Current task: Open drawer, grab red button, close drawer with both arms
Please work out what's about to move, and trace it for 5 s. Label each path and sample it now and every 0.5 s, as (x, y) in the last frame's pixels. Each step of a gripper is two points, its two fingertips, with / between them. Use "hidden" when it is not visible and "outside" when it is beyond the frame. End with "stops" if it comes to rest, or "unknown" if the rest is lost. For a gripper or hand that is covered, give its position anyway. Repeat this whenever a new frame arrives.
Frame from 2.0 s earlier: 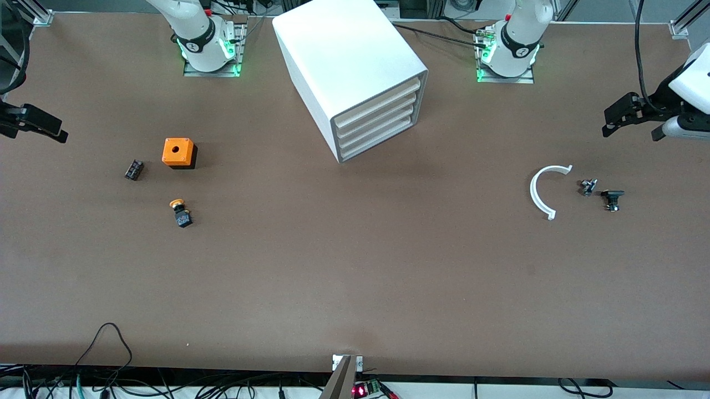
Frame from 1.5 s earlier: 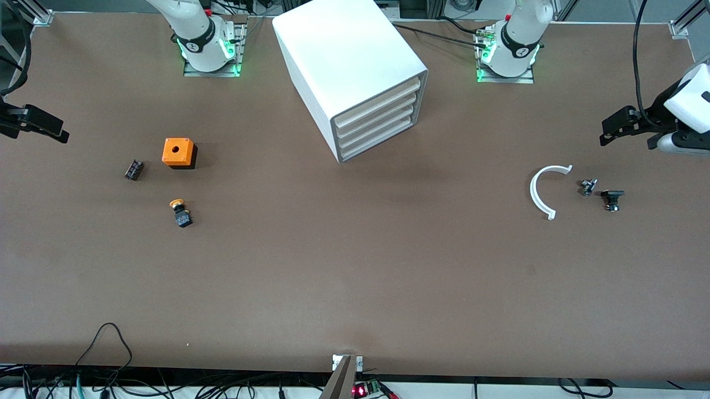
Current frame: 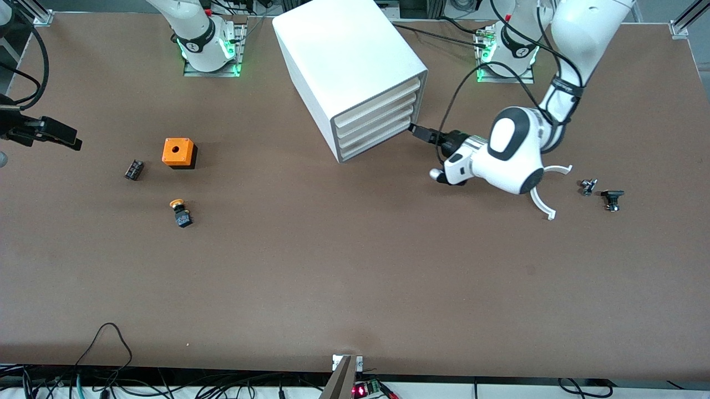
white drawer: (354, 81) (354, 81) (355, 83) (383, 120) (394, 136) stops
robot's left gripper: (409, 126)/(429, 132) (381, 105)/(401, 111) (387, 106)/(395, 109) (422, 148)/(425, 149) (448, 175)/(461, 178) (536, 190)/(563, 199) (613, 150)/(656, 153) stops
robot's right gripper: (33, 142)/(78, 146) (56, 153)/(99, 155) (67, 158)/(111, 159) (86, 162)/(128, 163) (167, 177)/(208, 169) (290, 188)/(323, 165) (364, 176)/(377, 141) (394, 171)/(397, 140) (399, 171)/(399, 141) (397, 169)/(393, 140) (397, 165)/(394, 143)

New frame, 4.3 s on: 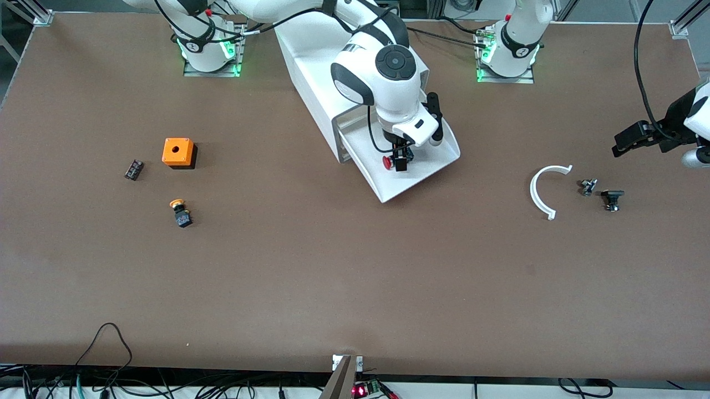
white drawer: (395, 139) (395, 139) (395, 139) (395, 139) (395, 139) (393, 136) (391, 134) (378, 116) (360, 89) (355, 82) (354, 81)
red push button: (398, 157) (398, 157) (396, 154) (397, 147) (348, 172) (300, 191) (252, 210) (221, 217) (221, 206) stops
robot's left gripper: (616, 153)/(659, 149) (616, 153)/(659, 149) (615, 153)/(658, 149) (614, 155)/(657, 151) (586, 189)/(625, 184) (481, 218)/(510, 208) (436, 208)/(462, 196) (401, 163)/(430, 156) (386, 139)/(415, 135) (379, 130)/(408, 128) (433, 181)/(462, 171)
robot's right gripper: (400, 168)/(398, 139) (397, 168)/(393, 139) (396, 162)/(394, 147) (397, 157)/(397, 144) (342, 178)/(351, 166) (279, 210)/(293, 203) (211, 223)/(226, 220) (215, 216)/(229, 216) (216, 202)/(229, 204) (199, 203)/(225, 211) (164, 196)/(200, 207)

